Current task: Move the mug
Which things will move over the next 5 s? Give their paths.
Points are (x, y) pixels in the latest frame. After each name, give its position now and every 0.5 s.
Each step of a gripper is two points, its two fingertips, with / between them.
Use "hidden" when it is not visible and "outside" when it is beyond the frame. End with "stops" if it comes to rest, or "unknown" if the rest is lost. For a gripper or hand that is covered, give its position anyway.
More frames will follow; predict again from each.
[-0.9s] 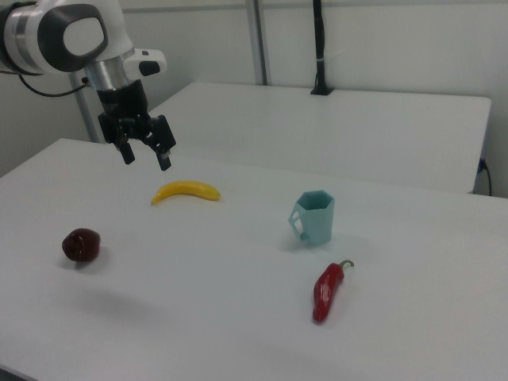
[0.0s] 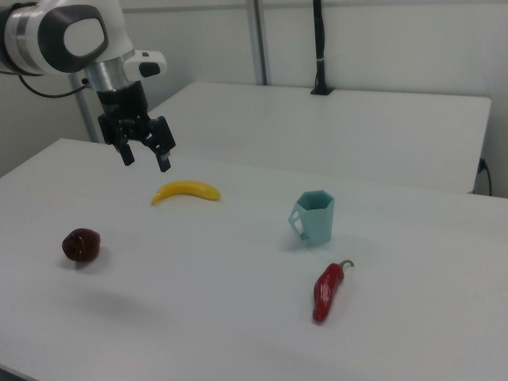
light blue hexagonal mug: (314, 218) (314, 218) (314, 218) (314, 218) (314, 218) (314, 218) (318, 218) (293, 217) (246, 217) (198, 217) (181, 233)
gripper: (166, 170)/(133, 164) (185, 175)/(156, 166) (242, 188)/(220, 174) (284, 212)/(265, 194) (300, 231)/(282, 212) (308, 242)/(292, 225) (305, 236)/(300, 230) (306, 234)/(301, 228) (289, 213)/(283, 209) (194, 224)/(187, 222) (171, 250)/(164, 248)

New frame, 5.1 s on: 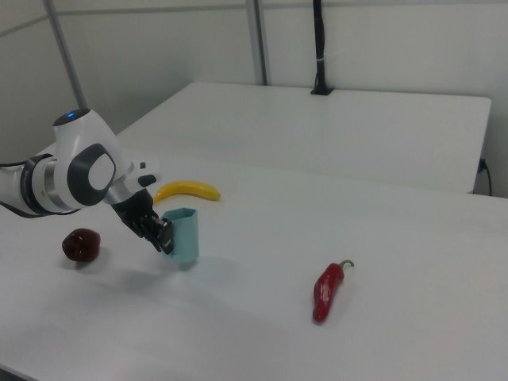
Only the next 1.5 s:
light blue hexagonal mug: (179, 236) (177, 240) (175, 245) (172, 249)
gripper: (170, 251)/(163, 249) (170, 259)/(160, 257) (174, 254)/(150, 249) (145, 198)/(116, 193)

